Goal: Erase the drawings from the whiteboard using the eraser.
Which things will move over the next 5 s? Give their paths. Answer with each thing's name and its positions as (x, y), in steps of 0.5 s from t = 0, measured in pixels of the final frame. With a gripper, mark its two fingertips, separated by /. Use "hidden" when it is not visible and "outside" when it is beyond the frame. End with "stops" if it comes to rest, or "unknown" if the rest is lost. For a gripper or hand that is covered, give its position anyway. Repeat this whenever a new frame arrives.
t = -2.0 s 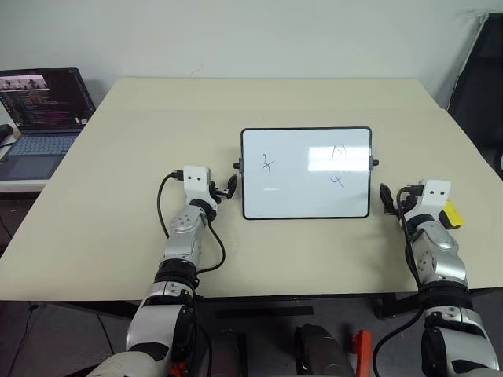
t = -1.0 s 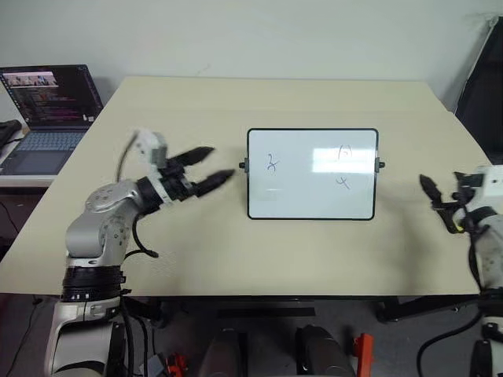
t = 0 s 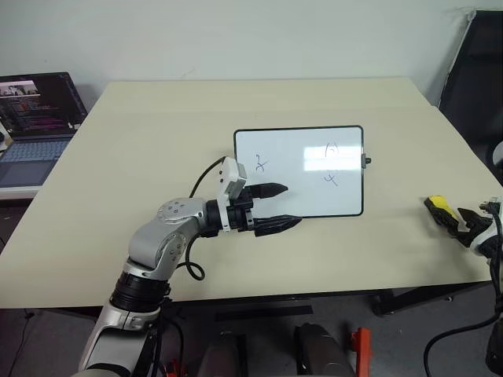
yellow and black eraser: (439, 210) (439, 210) (448, 179) (410, 138) (284, 151) (268, 149) (276, 145) (279, 146) (276, 157) (293, 144) (310, 141)
left gripper: (303, 218)/(288, 188) (300, 217)/(285, 188) (292, 214)/(276, 186) (268, 212)/(251, 187) (235, 219)/(215, 198) (233, 218)/(212, 196) (235, 214)/(212, 192) (235, 211)/(214, 190) (237, 212)/(215, 190) (243, 205)/(222, 181) (250, 197)/(232, 171)
right gripper: (434, 209)/(457, 208) (432, 209)/(452, 208) (439, 178)/(457, 179) (399, 139)/(416, 138) (277, 156)/(287, 142) (263, 154)/(271, 140) (272, 149)/(281, 136) (275, 151)/(284, 139) (273, 163)/(281, 149) (285, 151)/(298, 137) (297, 148)/(313, 134)

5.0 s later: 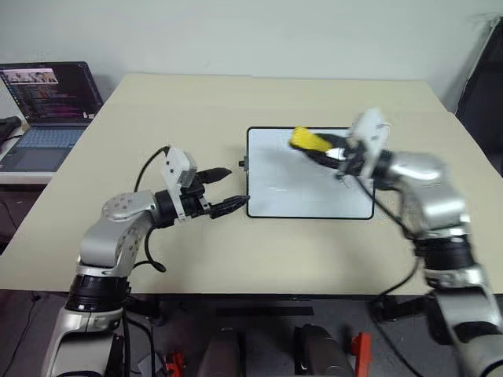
yellow and black eraser: (310, 141) (413, 188) (417, 176) (411, 169) (392, 150) (351, 144) (340, 161) (352, 149) (345, 161) (410, 142) (430, 172)
left gripper: (250, 197)/(232, 171) (239, 200)/(225, 170) (238, 200)/(224, 170) (240, 196)/(226, 165) (244, 194)/(229, 160) (244, 194)/(228, 161) (241, 195)/(225, 163) (243, 194)/(226, 162) (245, 193)/(229, 160) stops
right gripper: (297, 148)/(313, 134) (400, 197)/(413, 181) (405, 185)/(419, 167) (397, 177)/(412, 160) (378, 156)/(395, 142) (342, 148)/(357, 138) (333, 165)/(345, 154) (344, 153)/(358, 143) (336, 166)/(350, 154) (396, 149)/(414, 134) (417, 181)/(434, 164)

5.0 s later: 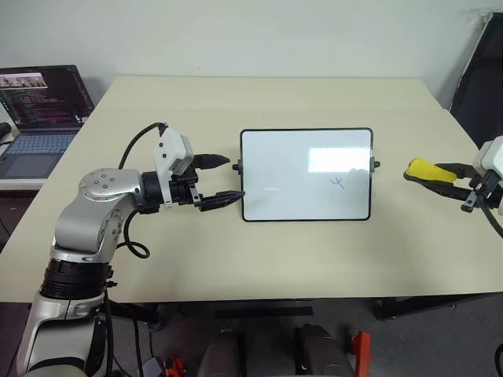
yellow and black eraser: (430, 172) (365, 145) (357, 182) (351, 174) (333, 207) (352, 197) (387, 178) (421, 159) (448, 172) (434, 192) (430, 200)
left gripper: (245, 192)/(230, 160) (251, 197)/(237, 165) (251, 198)/(237, 166) (251, 197)/(237, 165) (253, 198)/(238, 165) (259, 200)/(244, 167) (267, 204)/(254, 171) (276, 208)/(264, 174) (288, 216)/(277, 182) (296, 221)/(285, 186) (276, 209)/(261, 180)
right gripper: (417, 181)/(434, 164) (353, 149)/(372, 139) (348, 186)/(363, 177) (344, 179)/(358, 169) (325, 212)/(337, 201) (344, 203)/(357, 193) (377, 183)/(394, 175) (410, 163)/(430, 157) (436, 175)/(458, 169) (423, 194)/(444, 186) (406, 199)/(434, 189)

